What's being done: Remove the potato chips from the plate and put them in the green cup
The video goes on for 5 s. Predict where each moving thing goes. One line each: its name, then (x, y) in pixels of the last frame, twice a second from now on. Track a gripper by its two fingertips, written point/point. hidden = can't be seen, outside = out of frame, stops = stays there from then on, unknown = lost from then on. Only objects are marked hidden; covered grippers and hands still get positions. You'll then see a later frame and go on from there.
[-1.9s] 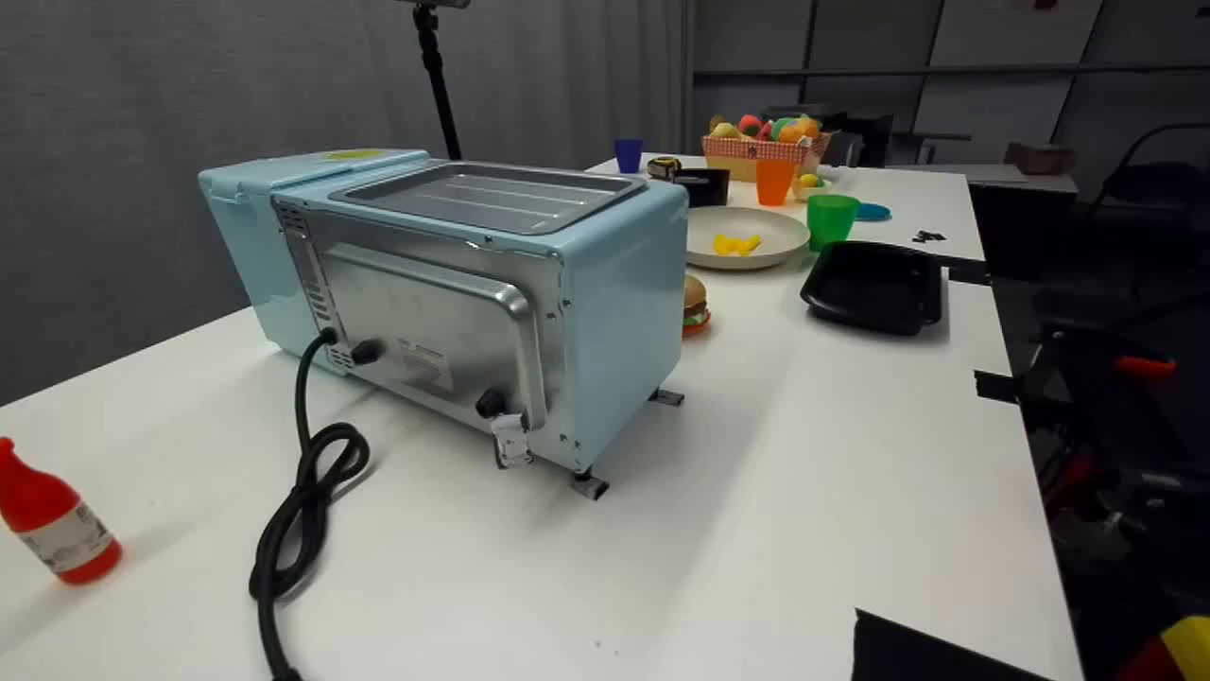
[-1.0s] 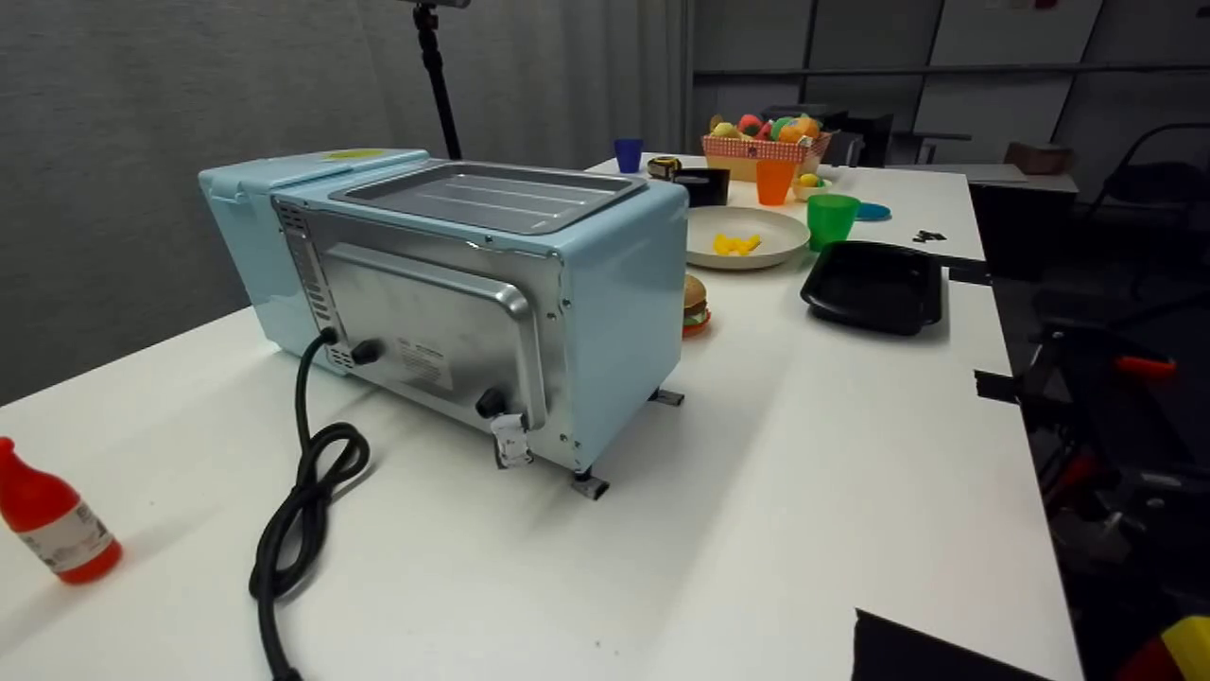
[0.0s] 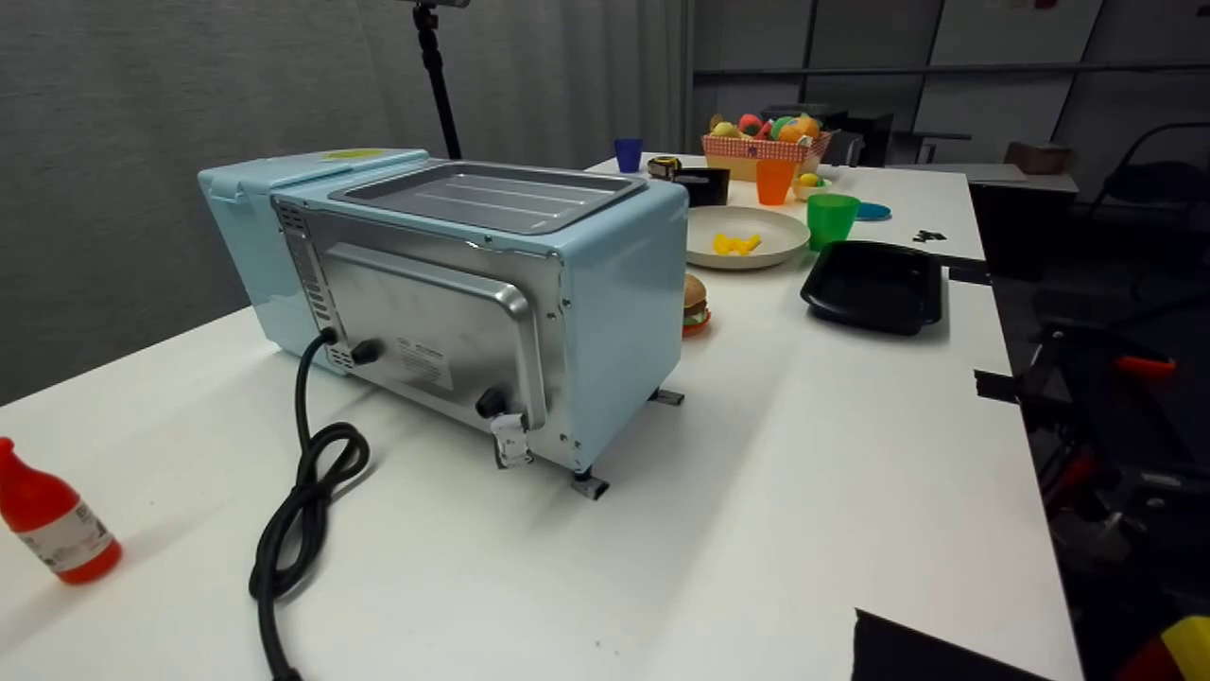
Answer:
gripper: outside outside (783, 57)/(735, 54) (762, 76)/(712, 76) (762, 77)/(712, 78) (772, 103)/(721, 108) (771, 143)/(720, 152) (754, 173)/(704, 184) (748, 196)/(699, 209) (759, 212)/(712, 227) (759, 223)/(712, 237)

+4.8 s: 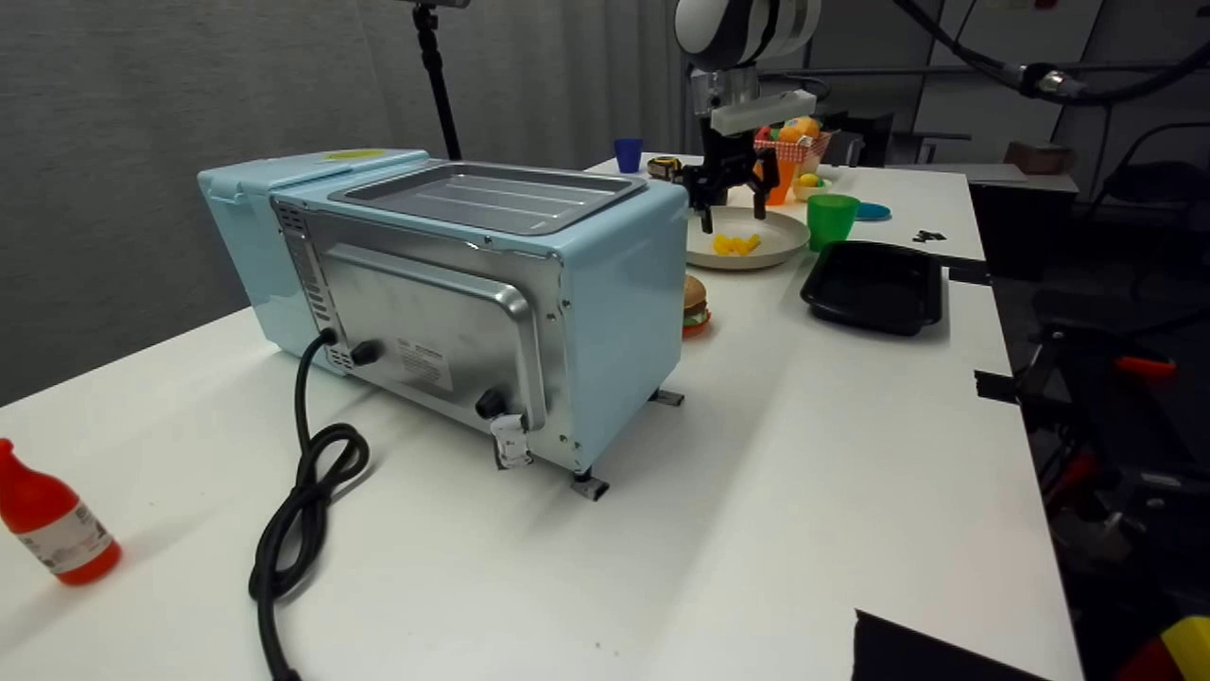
gripper: (760, 217)/(712, 232) (758, 230)/(710, 245) (762, 234)/(715, 250) (765, 235)/(718, 250) (767, 232)/(721, 247) (767, 232)/(721, 247) (764, 232)/(717, 245) (760, 232)/(714, 245) (758, 238)/(711, 249) stops

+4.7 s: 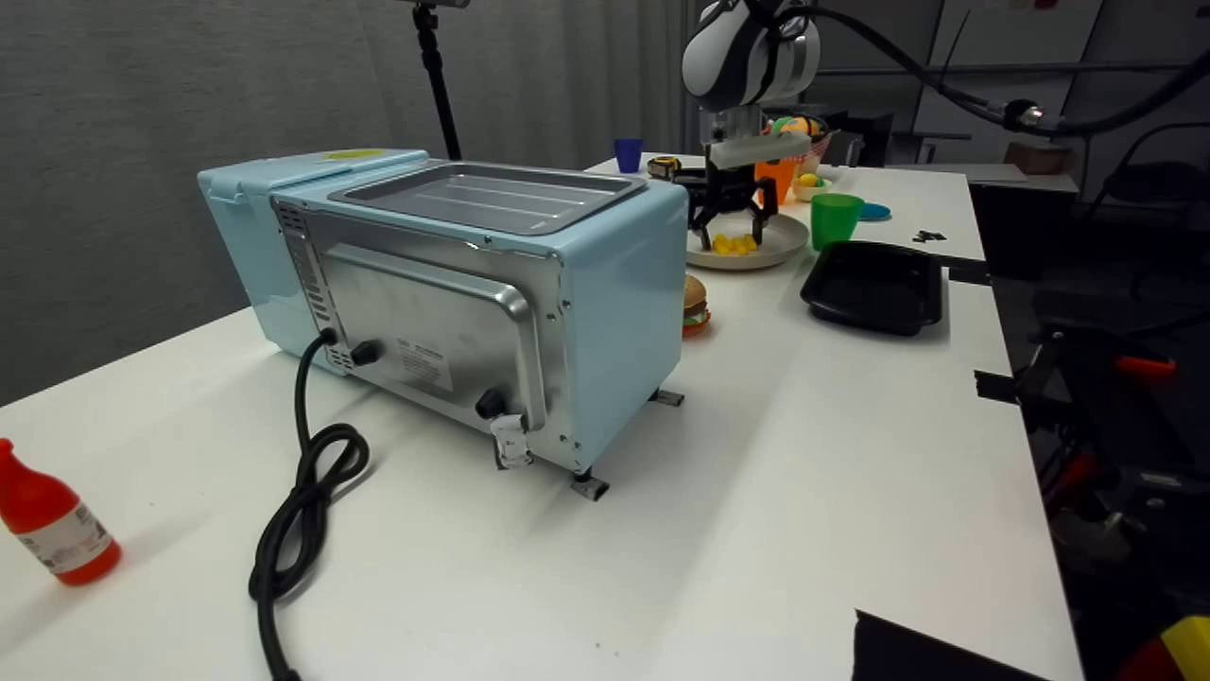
yellow potato chips: (734, 244) (731, 246) (728, 248) (726, 250) (726, 250) (726, 250) (727, 248) (729, 227) (743, 206) (769, 195) (795, 191)
gripper: (757, 242)/(709, 252) (755, 243)/(708, 253) (751, 246)/(702, 253) (748, 248)/(699, 255) (743, 249)/(704, 254) (736, 249)/(710, 252) (737, 247)/(711, 251) (739, 227)/(712, 230) (750, 206)/(724, 209) (780, 195)/(754, 197) (805, 192)/(779, 194)

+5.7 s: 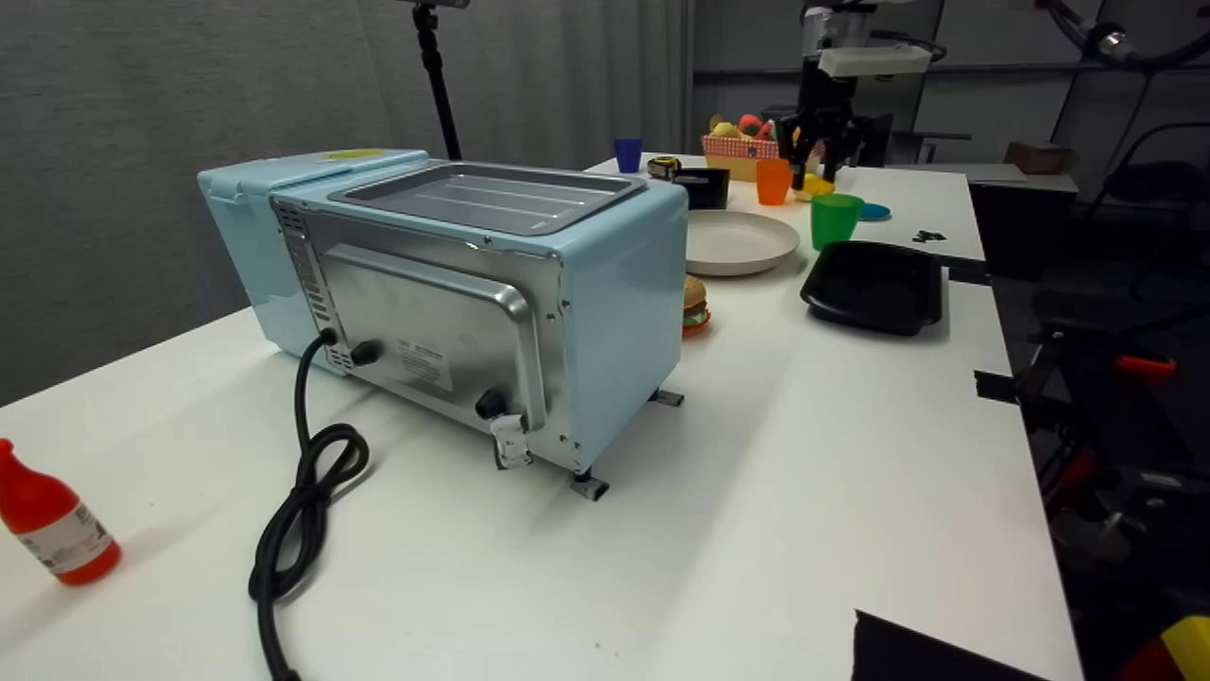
yellow potato chips: (819, 185) (833, 189) (843, 191) (846, 191) (841, 199) hidden hidden hidden hidden hidden hidden
gripper: (827, 186)/(800, 188) (841, 188)/(814, 191) (852, 187)/(825, 190) (855, 189)/(828, 192) (867, 185)/(825, 189) (872, 181)/(821, 186) (864, 172)/(814, 176) (841, 134)/(791, 136) (821, 95)/(771, 95) stops

